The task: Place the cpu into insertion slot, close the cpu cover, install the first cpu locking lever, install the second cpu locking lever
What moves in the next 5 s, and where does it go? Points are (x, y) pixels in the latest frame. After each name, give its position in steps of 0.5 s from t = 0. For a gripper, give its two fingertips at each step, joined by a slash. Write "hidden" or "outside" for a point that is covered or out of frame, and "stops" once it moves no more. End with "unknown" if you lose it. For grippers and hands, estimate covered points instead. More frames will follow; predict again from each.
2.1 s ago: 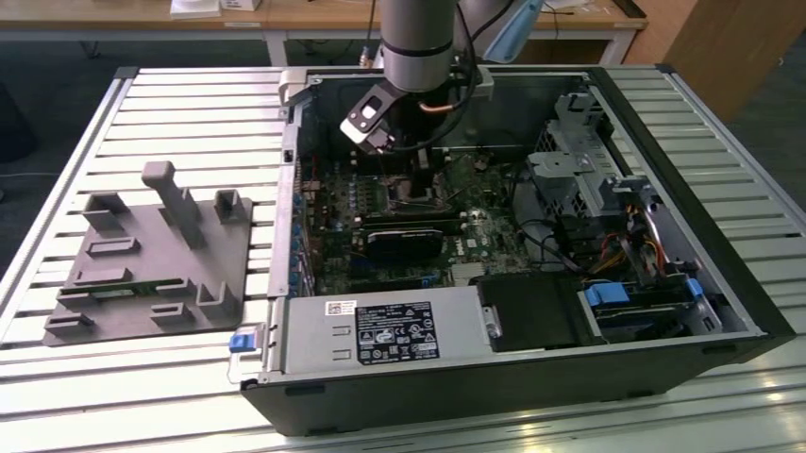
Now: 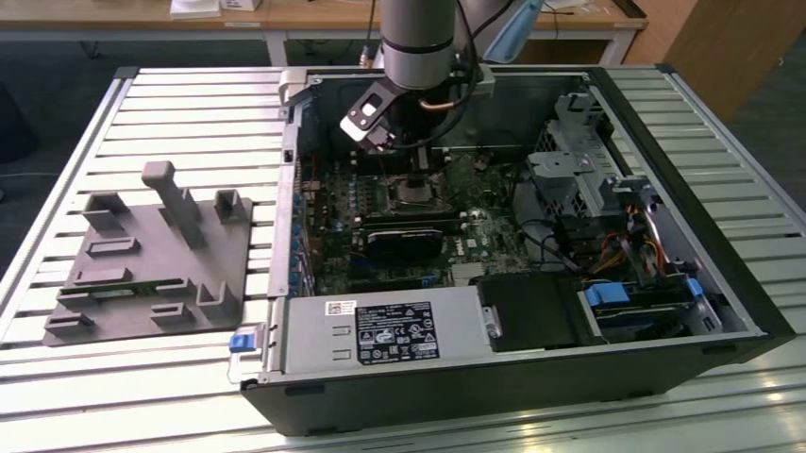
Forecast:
gripper: (415, 192)/(415, 192) (416, 189)/(416, 189) (416, 186)/(416, 185) (417, 180)/(417, 180) (417, 173)/(417, 173) (418, 166)/(418, 166) (418, 168)/(418, 167) (419, 170)/(418, 170) (430, 169)/(430, 168) (438, 168)/(438, 168) (448, 168)/(447, 168)

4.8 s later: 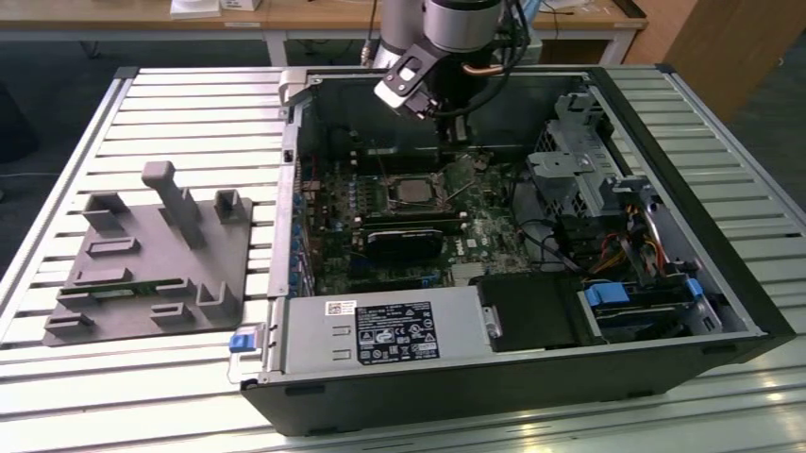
gripper: (445, 168)/(445, 168) (452, 168)/(452, 167) (459, 167)/(458, 167) (463, 167)/(463, 167) (468, 167)/(468, 167) (474, 167)/(473, 167) (478, 167)/(478, 167) (481, 167)/(481, 167) stops

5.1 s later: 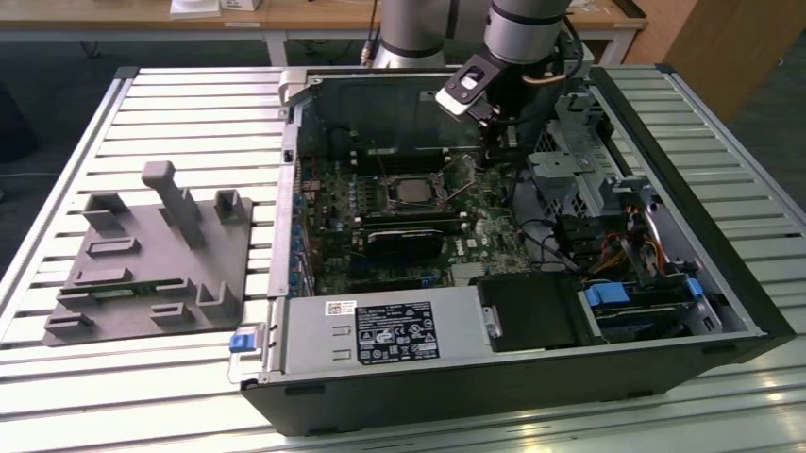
metal cpu locking lever: (458, 193) (458, 193) (458, 192) (454, 190) (449, 188) (445, 186) (441, 185) (438, 185) (436, 185) (431, 187) (425, 188)
gripper: (485, 172)/(484, 172) (483, 174)/(483, 174) (479, 174)/(478, 174) (473, 173)/(473, 172) (466, 173)/(466, 173) (459, 173)/(459, 173) (452, 174)/(452, 173) (449, 174)/(449, 174) (446, 180)/(446, 180) (434, 181)/(434, 181) (424, 183)/(423, 182)

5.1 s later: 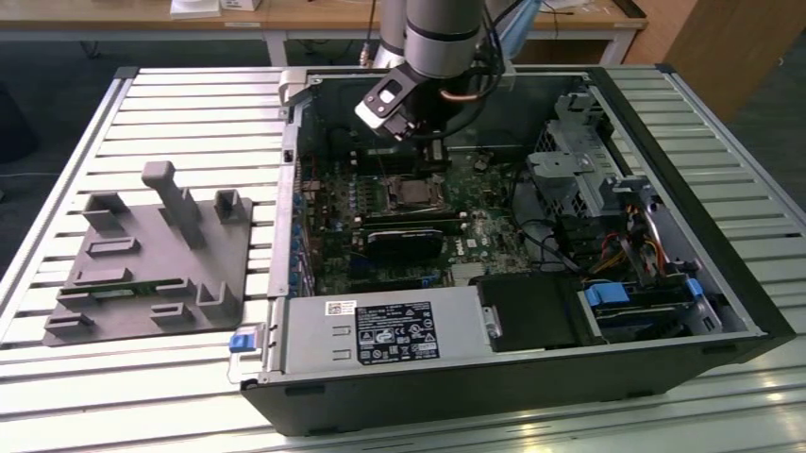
metal cpu locking lever: (424, 189) (419, 193) (417, 196) (415, 199) (414, 203) stops
gripper: (421, 183)/(421, 183) (409, 186)/(409, 186) (404, 190)/(404, 190) (402, 194)/(402, 194) (402, 196)/(402, 195) (402, 197)/(402, 197) (402, 198)/(401, 197) (402, 197)/(401, 197) (402, 196)/(402, 196) (405, 195)/(405, 195) (406, 191)/(406, 190)

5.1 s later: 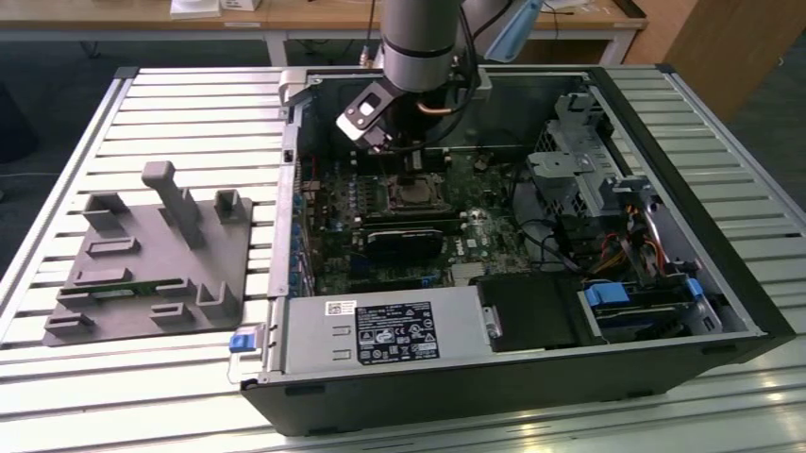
gripper: (406, 189)/(406, 189) (408, 188)/(408, 188) (413, 188)/(413, 188) (416, 188)/(416, 187) (417, 188)/(417, 187) (417, 186)/(417, 186) (418, 181)/(417, 181) (418, 173)/(418, 172) (419, 163)/(419, 162) stops

